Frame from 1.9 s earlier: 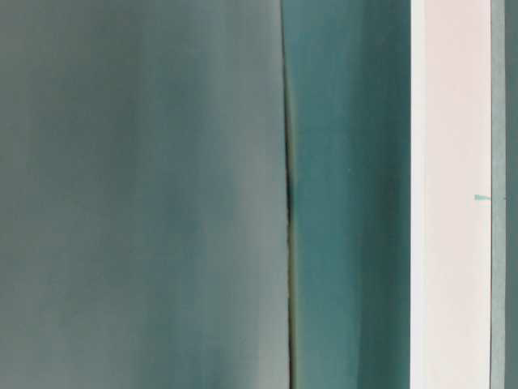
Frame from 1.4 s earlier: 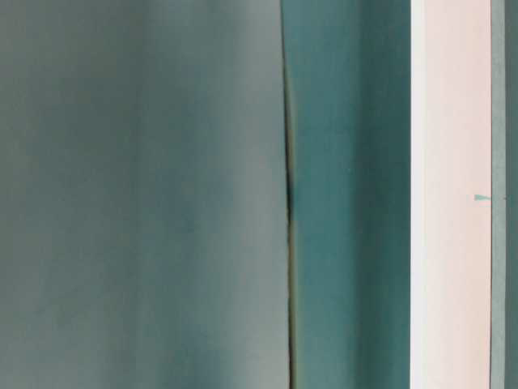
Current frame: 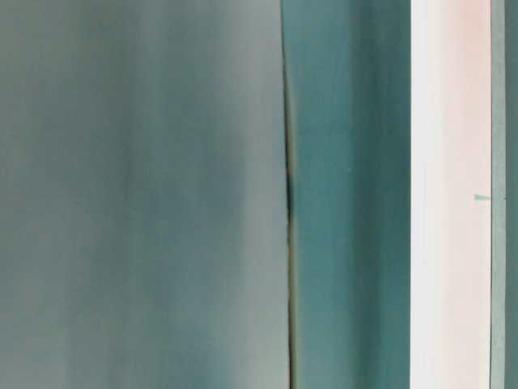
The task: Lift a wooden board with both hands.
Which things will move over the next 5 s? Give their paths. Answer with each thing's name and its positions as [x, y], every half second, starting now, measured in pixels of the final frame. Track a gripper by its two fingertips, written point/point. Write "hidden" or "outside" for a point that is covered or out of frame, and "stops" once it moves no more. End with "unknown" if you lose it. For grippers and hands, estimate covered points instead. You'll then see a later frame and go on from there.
white wooden board: [452, 197] [452, 197] [452, 197] [452, 197] [452, 197] [452, 197] [452, 197] [432, 198] [364, 198] [269, 195] [173, 192]

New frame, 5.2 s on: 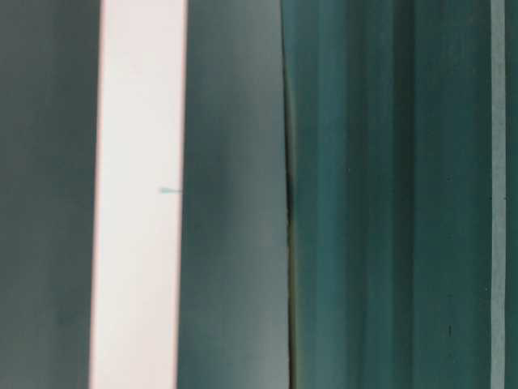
white wooden board: [138, 190] [40, 191] hidden hidden hidden hidden hidden [170, 202] [288, 207] [389, 203] [416, 201]

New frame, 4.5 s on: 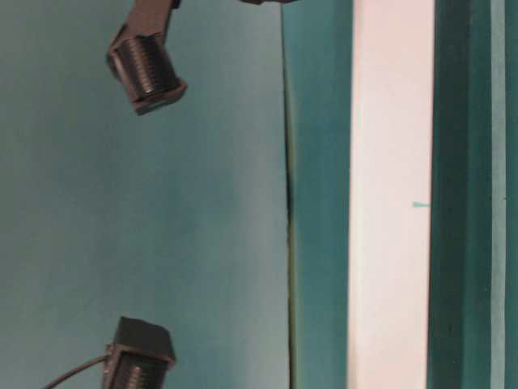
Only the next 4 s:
white wooden board: [390, 203] [416, 201] [442, 199] [449, 200] [449, 200] [449, 195] [449, 190] stops
right gripper: outside outside outside outside outside outside outside [168, 27]/[177, 20] [47, 15]/[61, 12]

